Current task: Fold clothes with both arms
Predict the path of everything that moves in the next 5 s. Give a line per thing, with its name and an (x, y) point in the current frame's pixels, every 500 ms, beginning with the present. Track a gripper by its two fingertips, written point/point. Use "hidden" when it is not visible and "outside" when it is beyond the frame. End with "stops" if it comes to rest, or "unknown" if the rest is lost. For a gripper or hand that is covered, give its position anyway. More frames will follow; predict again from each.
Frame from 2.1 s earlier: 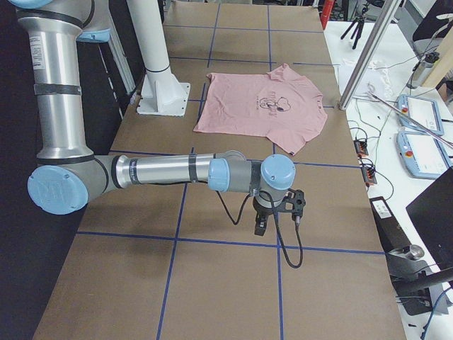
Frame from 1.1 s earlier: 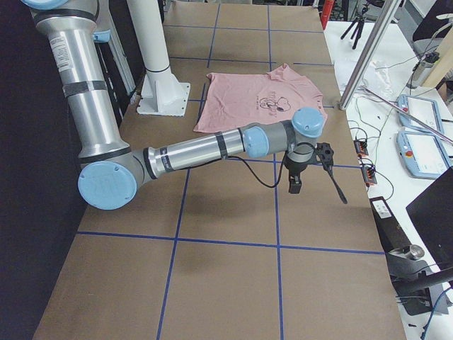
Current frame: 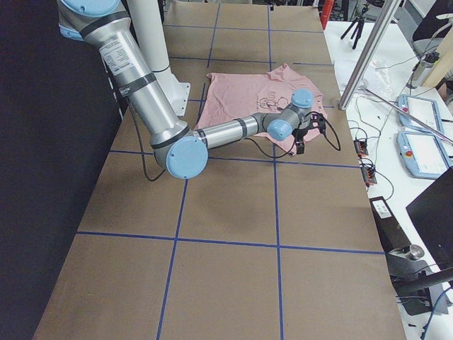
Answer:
robot's left gripper: (278, 8)/(272, 12) (278, 8)/(272, 12) (278, 8)/(272, 12) (278, 8)/(272, 13) (278, 8)/(272, 13) (278, 8)/(272, 12) (278, 8)/(272, 13) (278, 8)/(272, 13) (278, 8)/(272, 13) (280, 18)/(275, 22) (281, 43)/(281, 48)
robot's right gripper: (295, 138)/(298, 154) (292, 142)/(295, 156) (291, 145)/(294, 159) (290, 148)/(292, 161) (290, 149)/(292, 159) (293, 153)/(293, 154) (297, 134)/(297, 135) (292, 113)/(292, 113) (291, 110)/(293, 113) (287, 100)/(290, 112) (280, 101)/(281, 114)

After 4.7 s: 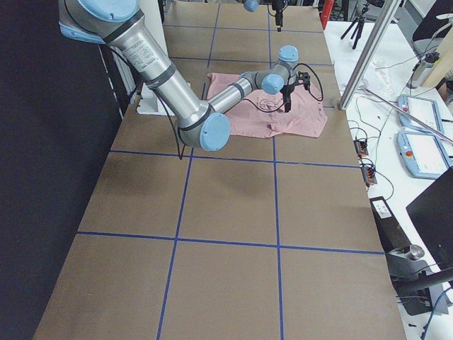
robot's left gripper: (281, 28)/(279, 33) (282, 49)/(283, 55) (284, 61)/(286, 68) (285, 65)/(286, 71) (286, 68)/(286, 69) (288, 67)/(288, 67) (296, 82)/(296, 83) (295, 82)/(297, 86) (277, 66)/(280, 71) (256, 48)/(257, 52) (251, 48)/(251, 52)
robot's right gripper: (284, 99)/(286, 112) (279, 102)/(280, 115) (279, 103)/(279, 117) (279, 103)/(279, 116) (278, 103)/(278, 116) (277, 104)/(277, 118) (275, 106)/(276, 120) (275, 107)/(275, 120) (266, 105)/(265, 119) (238, 108)/(235, 123) (211, 115)/(206, 128)

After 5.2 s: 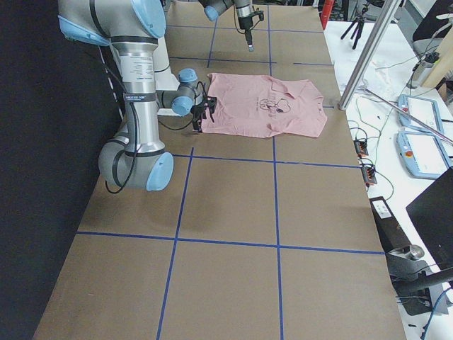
robot's left gripper: (251, 48)/(251, 52) (251, 48)/(252, 53) (251, 48)/(252, 53) (251, 49)/(252, 53) (249, 51)/(249, 56) (233, 57)/(237, 62) (216, 67)/(220, 73) (214, 69)/(219, 76) (212, 72)/(216, 79) (212, 72)/(216, 79) (214, 75)/(215, 77)
robot's right gripper: (205, 120)/(201, 132) (203, 121)/(200, 133) (202, 124)/(201, 129) (201, 126)/(201, 126) (203, 124)/(203, 124) stops

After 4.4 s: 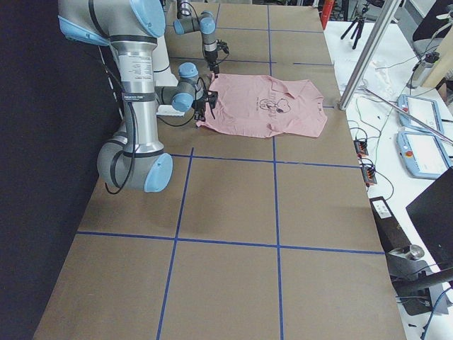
pink t-shirt: (262, 106) (262, 106) (262, 106) (262, 106) (262, 106) (262, 106) (262, 106) (261, 105) (258, 103) (245, 100) (248, 102)
robot's left gripper: (212, 72)/(216, 79) (213, 74)/(215, 78) (214, 76)/(214, 76) (212, 73)/(215, 78) (211, 70)/(216, 78) (211, 72)/(215, 79) (213, 75)/(214, 77) (213, 75)/(213, 75) (208, 67)/(208, 67) (191, 62)/(191, 62) (199, 59)/(199, 60)
robot's right gripper: (204, 121)/(204, 121) (204, 121)/(204, 121) (204, 121)/(204, 121) (204, 121)/(204, 121) (203, 121)/(203, 121) (203, 121)/(203, 121) (204, 120)/(204, 120) (204, 120)/(204, 120) (200, 115)/(200, 115) (188, 108)/(188, 108) (201, 102)/(201, 102)

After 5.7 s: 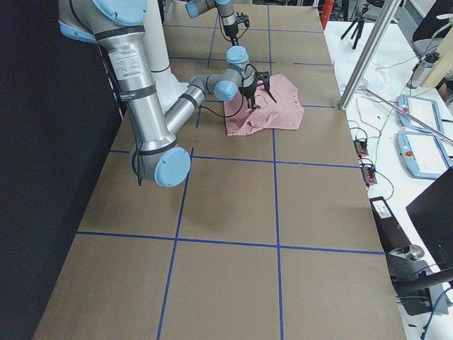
pink t-shirt: (262, 103) (267, 102) (272, 101) stops
robot's left gripper: (237, 55)/(237, 55) (269, 58)/(269, 58) (280, 62)/(280, 62) (283, 64)/(283, 64) (282, 65)/(283, 65) (280, 62)/(284, 67) (279, 59)/(284, 65) (274, 61)/(279, 66) stops
robot's right gripper: (254, 108)/(254, 108) (279, 111)/(279, 111) (297, 122)/(297, 122) (300, 120)/(301, 120) (296, 119)/(296, 119) (295, 116)/(295, 121) (284, 109)/(283, 123) (260, 114)/(258, 127) (254, 119)/(252, 132) (253, 122)/(251, 133) (250, 127)/(249, 131)

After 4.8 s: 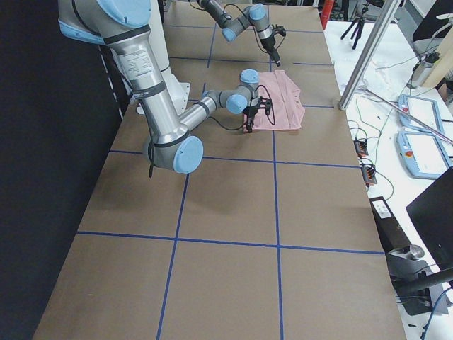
pink t-shirt: (273, 101) (273, 101) (267, 105) (252, 113) (234, 122) stops
robot's left gripper: (273, 61)/(278, 67) (274, 61)/(278, 67) (274, 61)/(278, 67) (274, 61)/(278, 66) (271, 62)/(275, 67) (244, 74)/(249, 79) (225, 82)/(232, 88) (225, 85)/(232, 91) (227, 87)/(233, 91) (229, 87)/(232, 90) (232, 88)/(233, 88)
robot's right gripper: (251, 125)/(250, 132) (249, 128)/(249, 129) (244, 128)/(244, 129) (210, 134)/(210, 135) (187, 131)/(186, 134) (204, 113)/(201, 127) (219, 105)/(216, 119) stops

